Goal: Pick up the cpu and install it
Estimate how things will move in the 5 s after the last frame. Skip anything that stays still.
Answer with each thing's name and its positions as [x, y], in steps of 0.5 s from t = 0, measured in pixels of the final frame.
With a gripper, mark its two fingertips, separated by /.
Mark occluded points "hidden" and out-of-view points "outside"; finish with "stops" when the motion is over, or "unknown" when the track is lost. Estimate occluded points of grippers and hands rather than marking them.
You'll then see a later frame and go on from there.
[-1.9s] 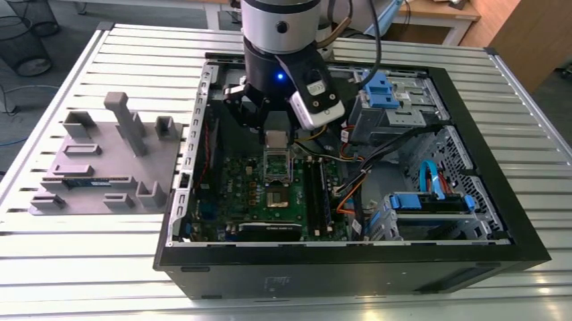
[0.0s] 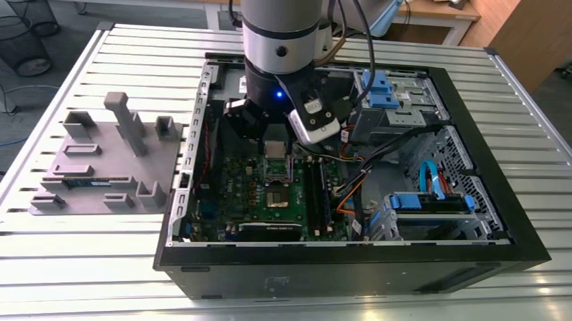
silver square CPU: [275, 149] [275, 149] [275, 149] [275, 152] [275, 156] [275, 160] [276, 165] [276, 169] stops
gripper: [290, 153]/[267, 154] [290, 154]/[267, 154] [290, 154]/[267, 155] [290, 156]/[267, 157] [291, 160]/[267, 160] [291, 165]/[268, 165] [292, 171]/[268, 171] [292, 174]/[269, 175] stops

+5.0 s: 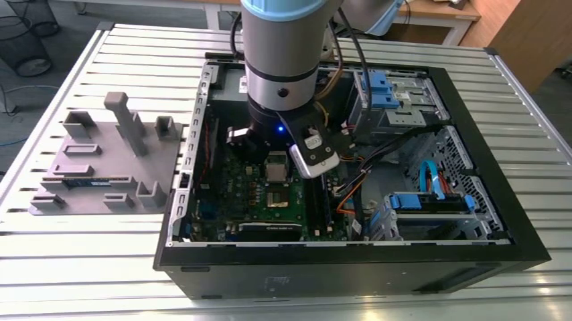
silver square CPU: [276, 172] [276, 173] [276, 175] [276, 176] [276, 176] [276, 177] [275, 179] [276, 180] [276, 182] [278, 183] [280, 185]
gripper: [292, 176]/[269, 177] [291, 177]/[269, 178] [291, 178]/[269, 179] [291, 179]/[269, 180] [291, 179]/[269, 180] [291, 180]/[269, 181] [291, 182]/[269, 183] [291, 185]/[269, 185] [292, 186]/[270, 186] [295, 186]/[273, 187] [296, 189]/[274, 189]

